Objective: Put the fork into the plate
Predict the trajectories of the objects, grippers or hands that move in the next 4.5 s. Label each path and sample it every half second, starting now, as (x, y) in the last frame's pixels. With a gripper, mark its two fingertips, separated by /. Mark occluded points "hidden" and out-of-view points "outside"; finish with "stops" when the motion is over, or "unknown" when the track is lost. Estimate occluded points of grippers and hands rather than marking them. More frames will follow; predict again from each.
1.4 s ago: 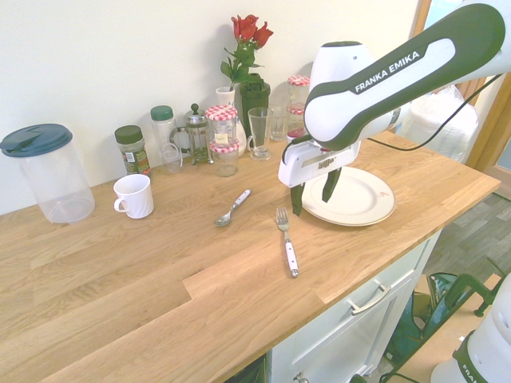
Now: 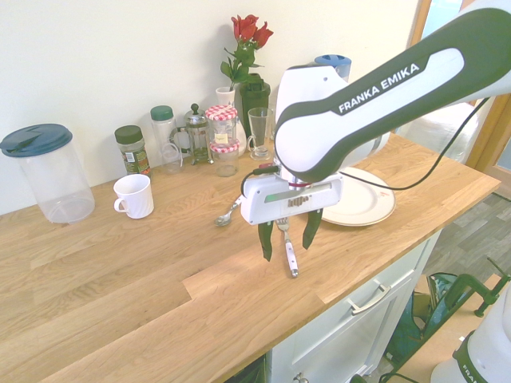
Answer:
fork with white handle: (287, 242) (287, 242) (287, 242) (287, 242) (287, 242) (289, 237) (301, 207) (333, 198) (343, 196) (348, 194)
robot gripper: (268, 261)/(306, 249) (268, 270)/(306, 260) (273, 268)/(302, 261) (279, 263)/(298, 259) (285, 259)/(295, 257) (287, 256)/(296, 253) (300, 222)/(310, 222) (334, 211)/(343, 211) (343, 208)/(352, 208) (348, 206)/(357, 207)

